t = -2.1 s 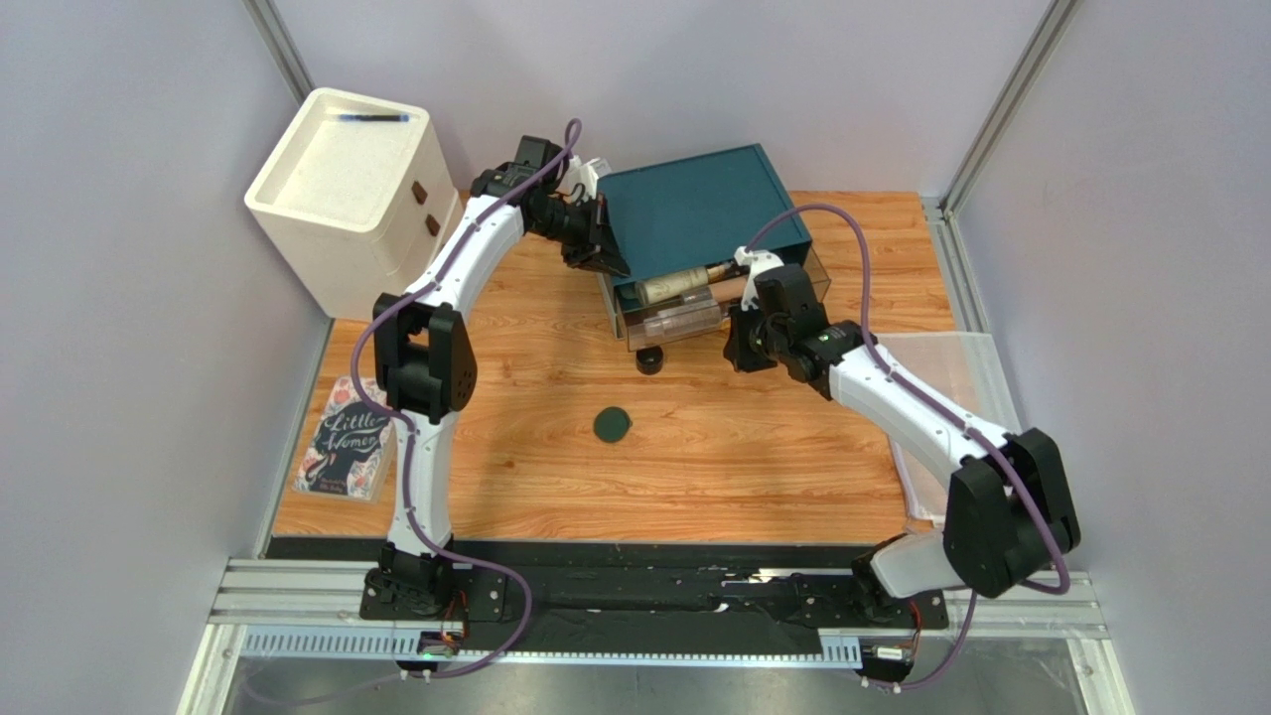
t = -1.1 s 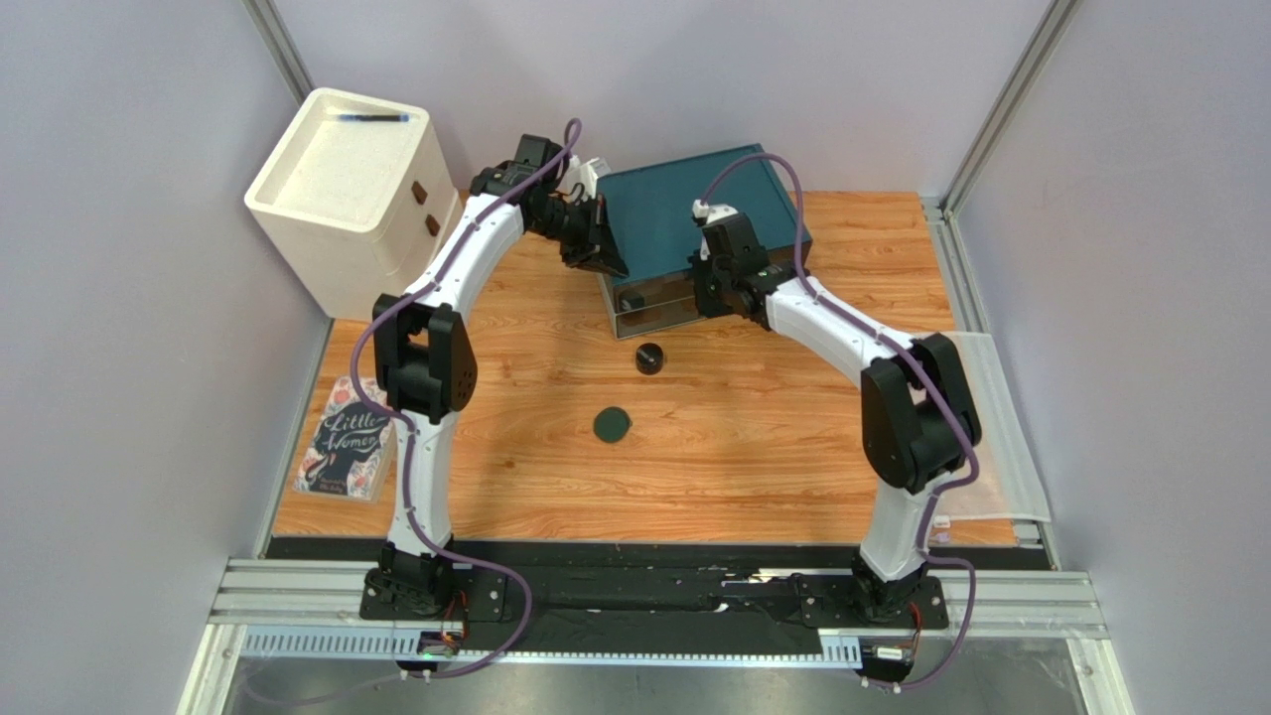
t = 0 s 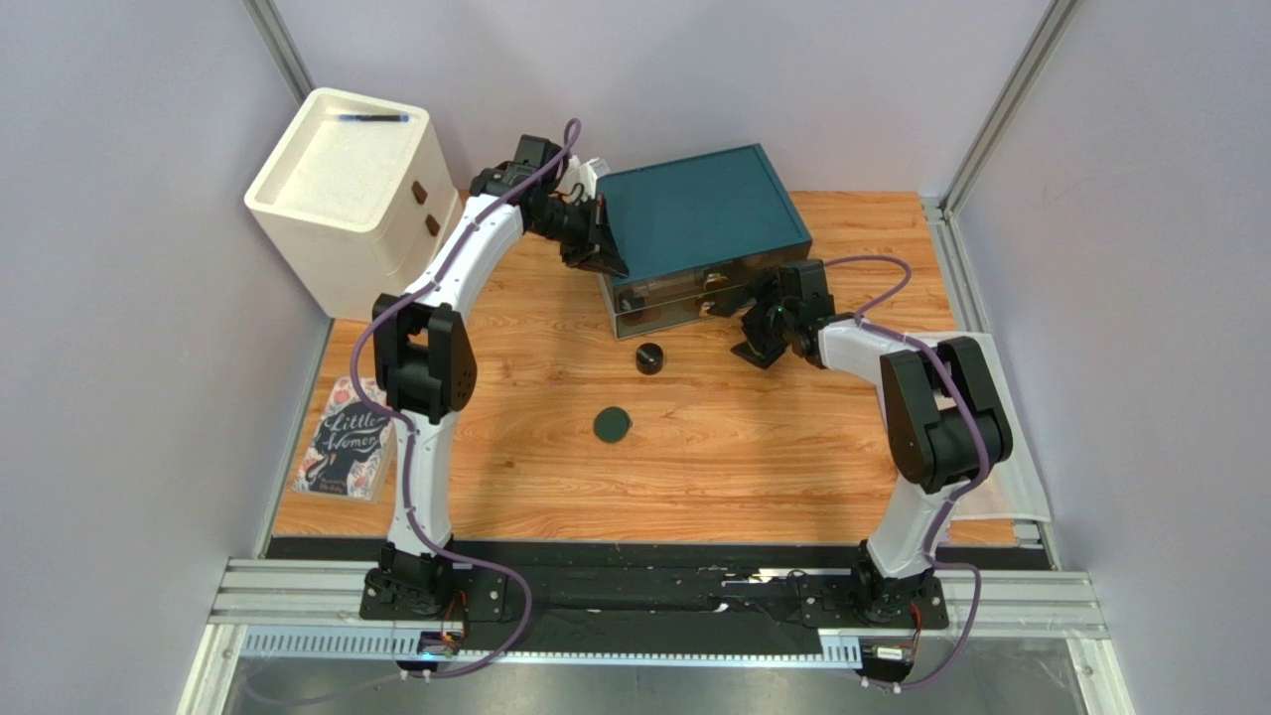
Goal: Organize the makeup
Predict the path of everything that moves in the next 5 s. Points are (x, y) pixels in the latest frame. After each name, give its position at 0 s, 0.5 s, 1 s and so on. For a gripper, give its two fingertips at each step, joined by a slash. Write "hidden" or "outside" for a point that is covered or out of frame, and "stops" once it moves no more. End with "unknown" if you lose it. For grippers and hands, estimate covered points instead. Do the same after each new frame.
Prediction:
clear lower drawer: (705, 294) (705, 294) (705, 294) (705, 294) (711, 312) (718, 328) stops
small black jar: (649, 360) (649, 360) (649, 360) (649, 360) (654, 370) (663, 393) (667, 403) (667, 403) hidden (663, 405) (663, 407)
robot's right gripper: (710, 310)/(732, 346) (711, 305)/(728, 340) (709, 302)/(717, 322) (713, 308)/(715, 313) (723, 338)/(725, 341) (733, 364)/(736, 369) (731, 337)/(764, 355) (659, 406)/(702, 393) (641, 412)/(682, 393) (644, 403)/(672, 390) (656, 415)/(677, 405)

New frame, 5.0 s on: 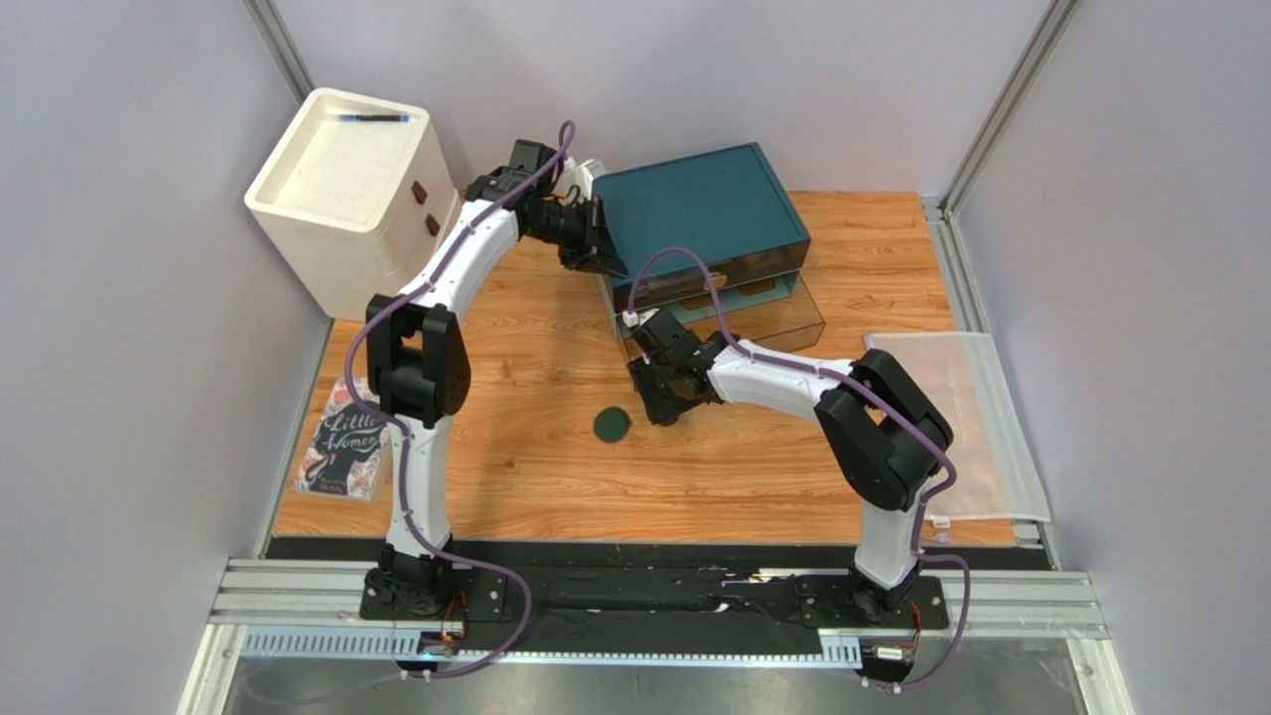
small black jar: (663, 407) hidden hidden (667, 352) hidden (667, 352) (667, 352) hidden (667, 352) hidden hidden
robot's right gripper: (656, 415)/(677, 405) (664, 398)/(685, 387) (658, 330)/(681, 322) (650, 343)/(693, 328) (613, 378)/(638, 361) (603, 444)/(623, 426) (616, 431)/(617, 431) (631, 376)/(631, 376) (672, 340)/(706, 324) (636, 369)/(667, 345) (599, 439)/(620, 414)

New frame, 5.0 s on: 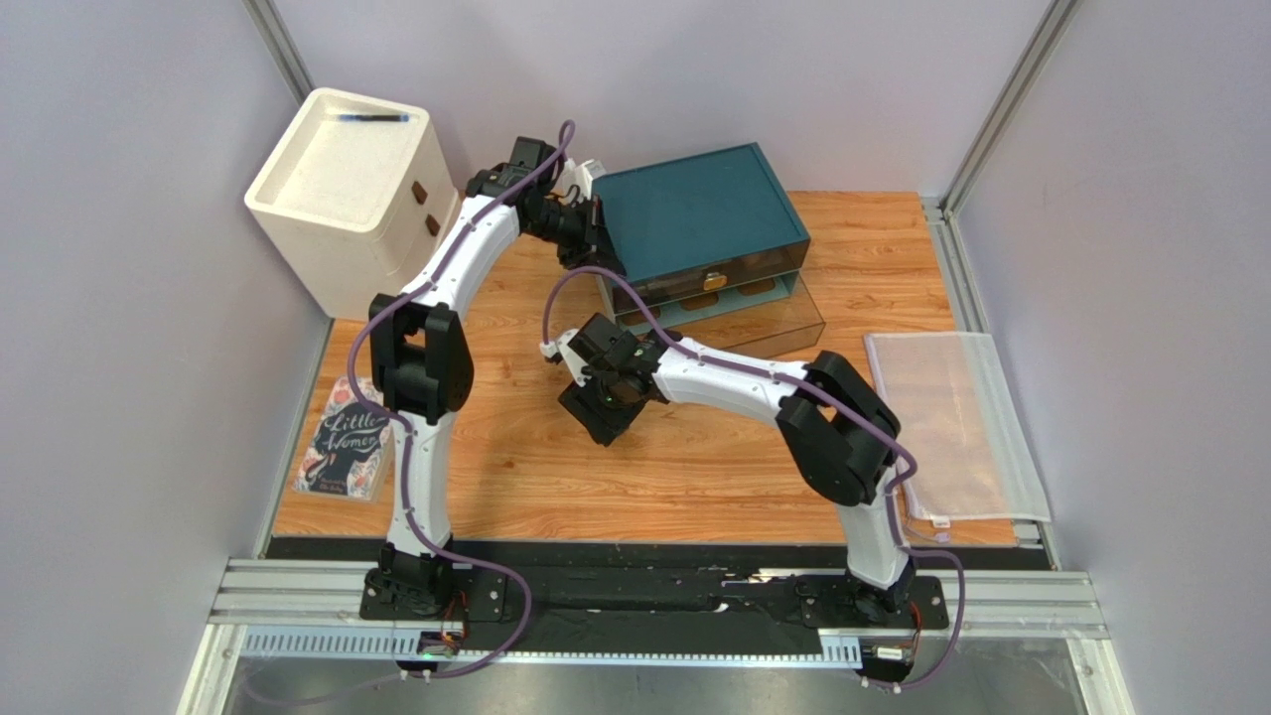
dark green round compact: hidden (610, 421) (618, 421) (618, 421) hidden (622, 414) (628, 404) (674, 342) stops
robot's right gripper: (599, 439)/(620, 414) (603, 428)/(606, 424) (608, 425)/(608, 425) (597, 389)/(615, 369) (610, 440)/(629, 419) (624, 423)/(624, 423) (616, 401)/(616, 400) (658, 344)/(675, 337) (684, 328)/(685, 328) (760, 356)/(760, 356) (745, 355)/(745, 355)

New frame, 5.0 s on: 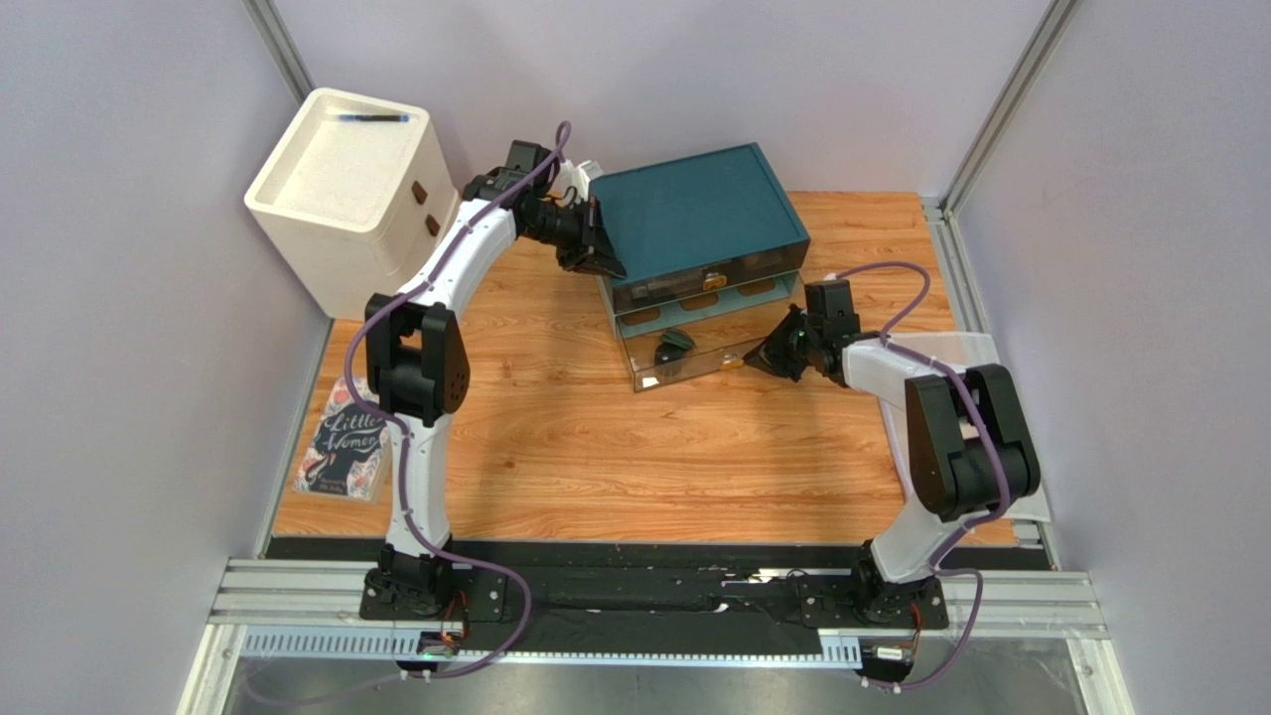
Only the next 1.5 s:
clear lower drawer: (719, 330) (707, 300) stops
robot's left gripper: (623, 274)/(623, 274) (623, 275)/(623, 275) (619, 274)/(619, 274) (601, 260)/(602, 259)
robot's right gripper: (746, 357)/(746, 357) (725, 306)/(725, 306) (720, 303)/(720, 303) (765, 290)/(766, 290)

